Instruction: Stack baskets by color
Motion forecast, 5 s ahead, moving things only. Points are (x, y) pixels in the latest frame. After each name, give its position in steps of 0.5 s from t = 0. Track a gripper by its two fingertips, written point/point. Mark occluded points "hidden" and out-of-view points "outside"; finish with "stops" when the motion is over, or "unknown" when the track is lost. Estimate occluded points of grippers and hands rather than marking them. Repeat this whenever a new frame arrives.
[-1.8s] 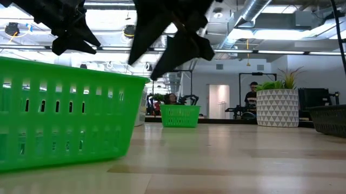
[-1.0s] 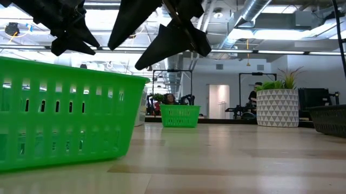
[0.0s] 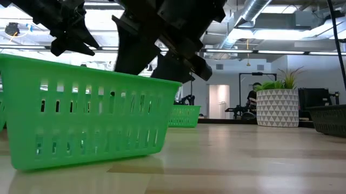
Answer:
green plastic basket: (88, 111) (114, 73) (162, 50) (191, 70) (182, 93) (179, 100) (181, 102) (182, 108) (183, 114) stops
robot's left gripper: (94, 55)/(98, 49) (94, 55)/(98, 49) (94, 55)/(98, 49) (94, 55)/(98, 49) (94, 55)/(98, 49) (94, 55)/(98, 49) (94, 55)/(98, 49) (94, 55)/(98, 49) (70, 64)/(71, 54) outside outside
robot's right gripper: (113, 92)/(140, 102) (139, 115)/(144, 116) (183, 46)/(183, 46) (202, 78)/(202, 79) (192, 99)/(192, 100) (186, 98)/(187, 98) (191, 102)/(193, 103) (190, 102)/(198, 105) (182, 49)/(191, 56) (191, 38)/(201, 45) (194, 37)/(202, 44)

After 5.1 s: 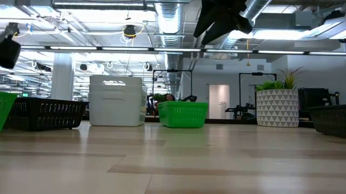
green plastic basket: (5, 110) (62, 113) (88, 114) (88, 114) (95, 114) (107, 113) (140, 115) (179, 117) (198, 69) (197, 49) (190, 70)
black plastic basket: (44, 114) hidden (52, 114) stops
robot's left gripper: outside (99, 112)/(99, 112) (180, 60)/(180, 60) (87, 7)/(87, 4) outside outside outside outside outside outside outside
robot's right gripper: (194, 37)/(202, 44) (198, 26)/(206, 35) (210, 10)/(217, 22) (186, 22)/(199, 40) (152, 68)/(181, 90) (144, 99)/(178, 112) (197, 114)/(223, 114) (202, 117)/(212, 117) (208, 75)/(209, 75) (198, 52)/(198, 52) (188, 86)/(188, 86)

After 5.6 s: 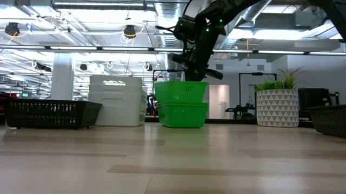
green plastic basket: (181, 94) (181, 97) (181, 100) (181, 106) (182, 106) (179, 110) stops
black plastic basket: (331, 120) (331, 120) (331, 120) (331, 120) (331, 120) (331, 120) (331, 120) (328, 117) (304, 112) (268, 112) (249, 116)
robot's right gripper: (185, 91)/(186, 91) (187, 92)/(188, 92) (186, 91)/(189, 92) (184, 91)/(189, 93) (184, 99)/(190, 100) (234, 58)/(239, 59) (284, 68)/(295, 65) (314, 112)/(338, 105) (264, 123)/(277, 121) (222, 118)/(232, 119) (215, 104)/(224, 106)

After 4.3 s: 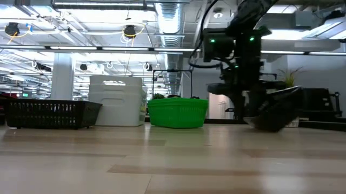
black plastic basket: (275, 110) (256, 114) (237, 118) stops
black plastic basket: hidden hidden hidden hidden hidden hidden hidden hidden (279, 79) (237, 70) (233, 87)
robot's right gripper: (239, 122)/(250, 121) (219, 115)/(228, 116) (230, 87)/(239, 88) outside outside outside outside outside (297, 79)/(298, 80) (246, 69)/(246, 69) (238, 89)/(239, 89)

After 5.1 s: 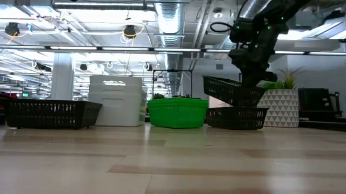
black plastic basket: (234, 91) (236, 95) (238, 98) (239, 101) (238, 112) (237, 116) stops
black plastic basket: (52, 114) (52, 114) (52, 114) (52, 114) (52, 114) (52, 114) (52, 114) (48, 114) (44, 114) (43, 114) (66, 111)
robot's left gripper: (77, 1)/outside (77, 1)/outside (77, 1)/outside (77, 1)/outside (77, 1)/outside (63, 31)/(63, 24) (57, 89)/(58, 88) (73, 92)/(75, 84) (91, 102)/(92, 100) (83, 79)/(83, 79) (69, 110)/(69, 110)
robot's right gripper: (241, 93)/(241, 93) (245, 100)/(245, 100) (245, 100)/(247, 101) (246, 101)/(249, 102) (242, 97)/(249, 102) (228, 62)/(236, 70) (226, 52)/(233, 60) (228, 44)/(234, 54) (230, 26)/(236, 39) (235, 20)/(240, 33) (237, 17)/(242, 30)

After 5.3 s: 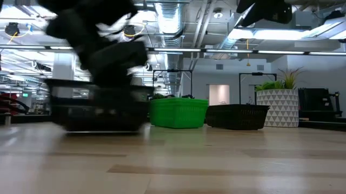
black plastic basket: (100, 106) (159, 112) (206, 113) (202, 89) (198, 66) (203, 56) (236, 91) (235, 98) (237, 109) (237, 111) (235, 113)
robot's left gripper: (138, 123)/(138, 123) (183, 44)/(183, 44) (91, 11)/(89, 3) (55, 10)/outside (50, 18)/(49, 5) (59, 9)/outside (63, 3)/outside (63, 3)/outside (63, 4)/outside (61, 5)/outside (62, 5)/outside
robot's right gripper: (237, 13)/(242, 27) (248, 4)/(252, 20) (199, 55)/(203, 65) (199, 112)/(195, 110) (205, 115)/(205, 115) (219, 50)/(219, 50) (250, 86)/(250, 86) (248, 100)/(249, 100) (248, 107)/(251, 108) (242, 96)/(249, 100) (233, 83)/(239, 87)

